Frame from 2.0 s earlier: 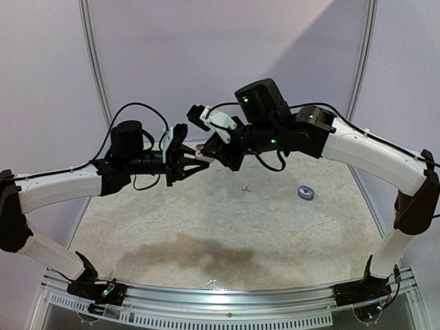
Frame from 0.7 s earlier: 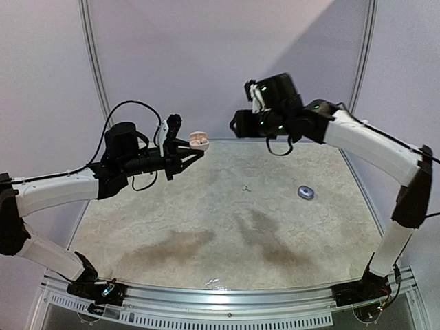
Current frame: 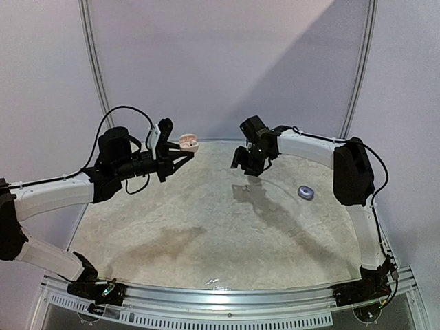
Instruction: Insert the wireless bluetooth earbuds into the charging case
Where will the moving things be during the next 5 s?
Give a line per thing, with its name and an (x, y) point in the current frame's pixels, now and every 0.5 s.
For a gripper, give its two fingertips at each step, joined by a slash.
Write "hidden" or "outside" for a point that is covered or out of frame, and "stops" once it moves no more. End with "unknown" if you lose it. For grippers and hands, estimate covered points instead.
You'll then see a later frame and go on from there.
pink earbud charging case: (188, 143) (181, 141) (173, 139) (165, 138) stops
small white earbud: (246, 188) (246, 188) (246, 188) (246, 188) (248, 189) (250, 189) (252, 189) (252, 189) (252, 190) (248, 198) (242, 219)
robot's left gripper: (190, 150)/(192, 154) (180, 149)/(183, 153) (171, 146)/(174, 150) stops
robot's right gripper: (233, 167)/(246, 172) (240, 174)/(251, 182) (242, 181)/(250, 187) (244, 187)/(252, 192) (247, 187)/(254, 192) (252, 186)/(258, 190) (252, 186)/(257, 190) (252, 188)/(255, 189) (251, 188)/(253, 190) (248, 196)/(250, 197) (247, 218)/(248, 218)

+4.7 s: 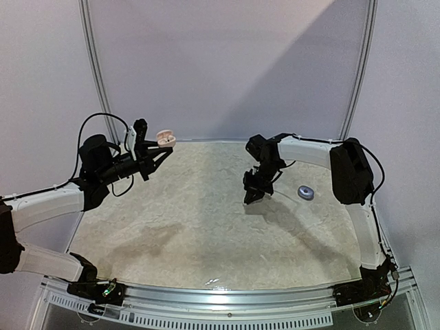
pink earbud charging case: (166, 139) (167, 140) (167, 139) (166, 138) (167, 140) (167, 141) (167, 141) (167, 140) (171, 142) (183, 156) (189, 167)
small white earbud: (245, 204) (239, 226) (232, 223) hidden (233, 224) (233, 223) (233, 223) hidden hidden (181, 143) (178, 162)
robot's left gripper: (168, 145)/(171, 149) (169, 147)/(172, 150) (170, 145)/(172, 149) (168, 146)/(171, 149) (168, 148)/(171, 151) (169, 148)/(171, 152) (169, 148)/(171, 152) (169, 148)/(171, 152) (172, 147)/(174, 151) (188, 163)/(187, 169) (195, 173)/(192, 179)
robot's right gripper: (245, 202)/(247, 203) (250, 230)/(251, 230) (239, 211)/(248, 209) (219, 222)/(218, 208) (229, 228)/(229, 216) (233, 225)/(233, 216) (232, 226)/(232, 220) (232, 226)/(232, 223) (210, 177)/(212, 175) (188, 139)/(188, 137) (176, 161)/(175, 158)

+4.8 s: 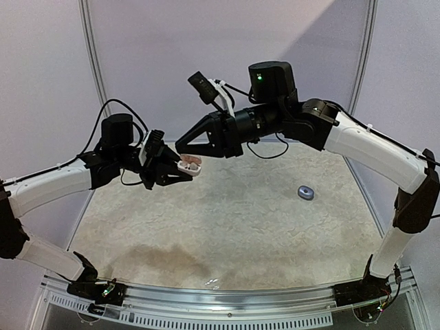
pink earbud charging case: (190, 165) (189, 171) (189, 172) (191, 171) (193, 167) (193, 162) (186, 163) (178, 163) (176, 172) stops
small white earbud: (179, 154) (178, 174) (179, 175) hidden hidden (270, 209) (277, 232) (281, 247) (281, 247) stops
robot's left gripper: (194, 171)/(192, 177) (194, 177)/(191, 183) (194, 178)/(191, 184) (195, 177)/(192, 184) (199, 174)/(198, 179) (194, 169)/(195, 174) (191, 168)/(192, 173) (181, 167)/(183, 173) (180, 175)/(182, 182) stops
robot's right gripper: (177, 150)/(177, 148) (177, 172)/(177, 170) (180, 175)/(180, 172) (177, 174)/(177, 171) (192, 144)/(193, 142) (269, 205)/(272, 205) (276, 245)/(280, 245) (276, 245)/(280, 245) (276, 244)/(280, 244) (267, 237)/(279, 235) (267, 236)/(279, 230)

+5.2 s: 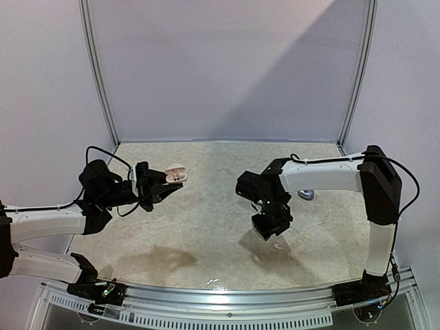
pink earbud charging case: (176, 174) (176, 175) (176, 175) (183, 173) (192, 174) (197, 190) (198, 195) (200, 195) stops
small white earbud: (278, 246) (276, 247) (276, 247) (248, 196) (210, 133) (189, 145) (184, 172) (185, 193) (191, 197) stops
robot's left gripper: (181, 177)/(182, 184) (181, 178)/(182, 184) (181, 178)/(182, 185) (183, 181)/(184, 187) (198, 178)/(196, 185) (202, 195)/(198, 202) (202, 200)/(198, 207) stops
robot's right gripper: (266, 238)/(276, 234) (270, 246)/(278, 243) (271, 246)/(275, 245) (244, 224)/(248, 223) (206, 122)/(207, 120) (187, 138)/(185, 136) (184, 172)/(183, 170) (183, 190)/(182, 187) (189, 195)/(188, 193) (190, 196)/(190, 193) (192, 196)/(192, 193)

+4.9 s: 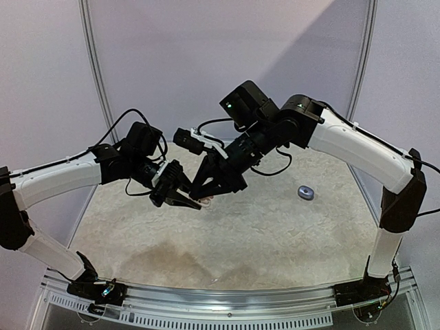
pink earbud charging case: (201, 195) (203, 193) (205, 190) (205, 186) (205, 182) (205, 179) stops
small white earbud: (194, 199) (196, 196) (197, 190) hidden hidden hidden (198, 179) hidden hidden hidden hidden
robot's left gripper: (204, 200)/(201, 207) (206, 197)/(202, 204) (209, 192)/(206, 198) (208, 183)/(206, 190) stops
robot's right gripper: (192, 196)/(192, 193) (195, 195)/(195, 192) (194, 186)/(195, 183) (193, 181)/(195, 178) (194, 184)/(195, 181) (196, 179)/(198, 176) (195, 173)/(196, 170) (195, 180)/(197, 177) stops

